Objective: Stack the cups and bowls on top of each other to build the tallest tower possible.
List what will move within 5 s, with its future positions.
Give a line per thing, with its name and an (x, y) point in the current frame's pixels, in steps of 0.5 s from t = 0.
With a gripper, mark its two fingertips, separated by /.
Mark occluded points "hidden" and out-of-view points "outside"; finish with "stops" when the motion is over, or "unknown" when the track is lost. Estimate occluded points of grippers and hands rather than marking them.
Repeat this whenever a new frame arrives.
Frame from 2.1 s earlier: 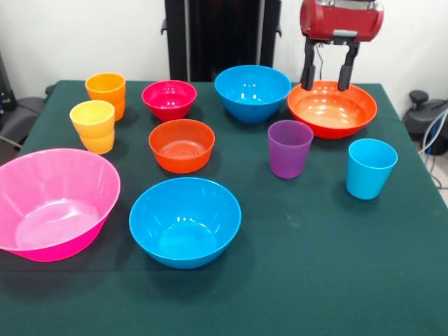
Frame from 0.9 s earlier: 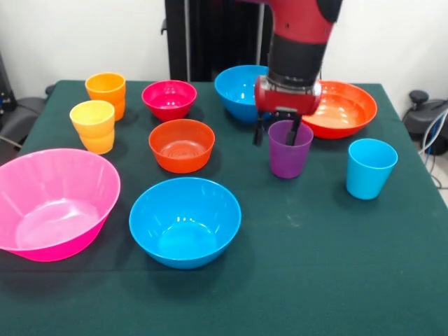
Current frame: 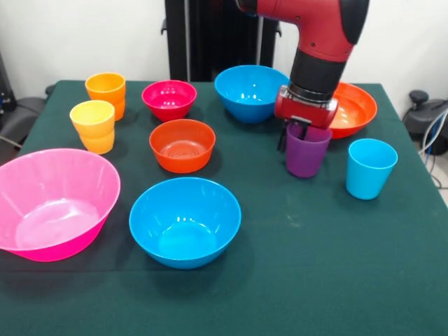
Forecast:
purple cup: (307, 148) (309, 151) (296, 121) (274, 86) (227, 75) (161, 84) (125, 96) (129, 103) (164, 100) (175, 105) (180, 116)
gripper: (292, 155)/(287, 153) (288, 156)/(288, 156) (277, 129)/(277, 129) (257, 86)/(257, 86) (206, 78)/(206, 78) (133, 87)/(133, 87) (92, 102)/(92, 102) (106, 107)/(106, 107) (148, 104)/(148, 104) (157, 106)/(157, 106) (163, 120)/(163, 120)

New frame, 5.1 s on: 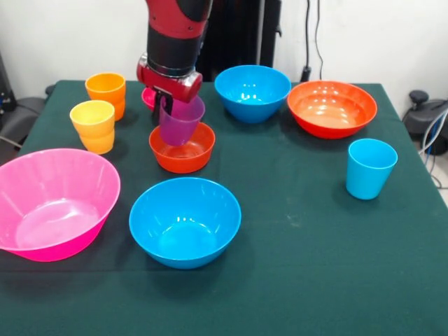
purple cup: (181, 118) (183, 122) (183, 122) (183, 127) (182, 131) (182, 132) (176, 136) (173, 139) stops
small orange bowl: (182, 146) (182, 146) (182, 146) (182, 146) (181, 146) (181, 146) (173, 147) (167, 148) stops
gripper: (164, 121)/(164, 121) (166, 124)/(166, 124) (166, 124)/(166, 124) (166, 128)/(166, 128) (164, 137)/(164, 137) (163, 138)/(163, 138) (169, 159)/(150, 151) (167, 163)/(147, 155) (175, 156)/(155, 149) (177, 125)/(156, 118) (172, 82)/(150, 73)

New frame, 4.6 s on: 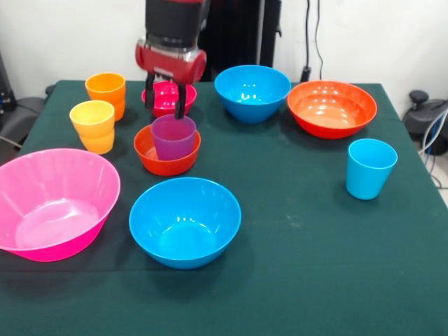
gripper: (177, 122)/(156, 114) (172, 77)/(150, 69) (169, 47)/(147, 39) (182, 59)/(160, 52) (192, 67)/(170, 60) (194, 70)/(173, 63) (202, 91)/(181, 84) (217, 115)/(198, 109) (225, 120)/(206, 115) (228, 115)/(208, 109) (222, 90)/(202, 83)

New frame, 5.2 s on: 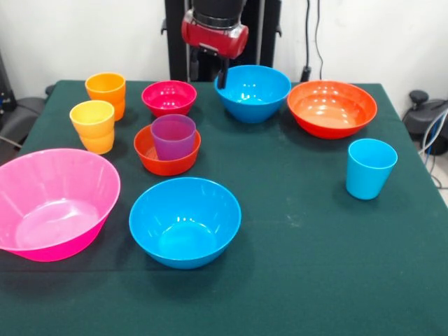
small dark pink bowl: (169, 100) (169, 100) (165, 99) (152, 91) (149, 81) (148, 78) (148, 76) (162, 69) (188, 67) (216, 62) (226, 58)
gripper: (219, 88)/(199, 80) (202, 101)/(184, 94) (187, 109)/(171, 102) (173, 101)/(158, 94) (177, 100)/(162, 94) (172, 95)/(163, 92) (173, 92)/(167, 90) (186, 78)/(186, 78) (213, 77)/(213, 77) (252, 74)/(252, 74) (256, 69)/(256, 69)

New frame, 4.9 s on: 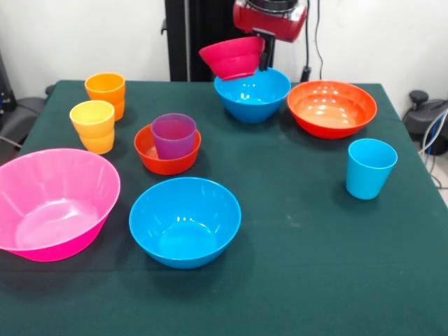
small dark pink bowl: (232, 58) (211, 56) (188, 58) (177, 72) (181, 88) (186, 91) (189, 98) (188, 104) (179, 96) (168, 99) (162, 110)
gripper: (260, 70)/(260, 70) (238, 72)/(238, 72) (210, 77)/(210, 77) (198, 96)/(198, 96) (200, 114)/(200, 114) (207, 109)/(207, 109) (208, 122)/(208, 122) (209, 129)/(209, 129) (200, 121)/(200, 121) (188, 123)/(188, 123) (183, 133)/(183, 133)

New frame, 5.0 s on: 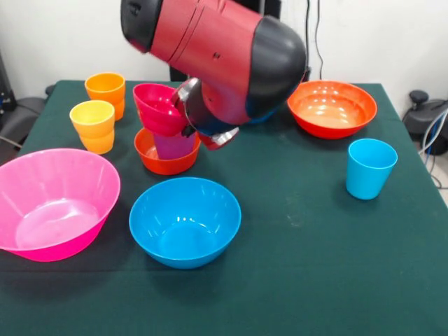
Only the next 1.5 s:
small dark pink bowl: (162, 110) (172, 105) (184, 89) (185, 78)
gripper: (183, 133)/(183, 133) (191, 130)/(191, 130) (208, 110)/(208, 110) (209, 99)/(209, 99)

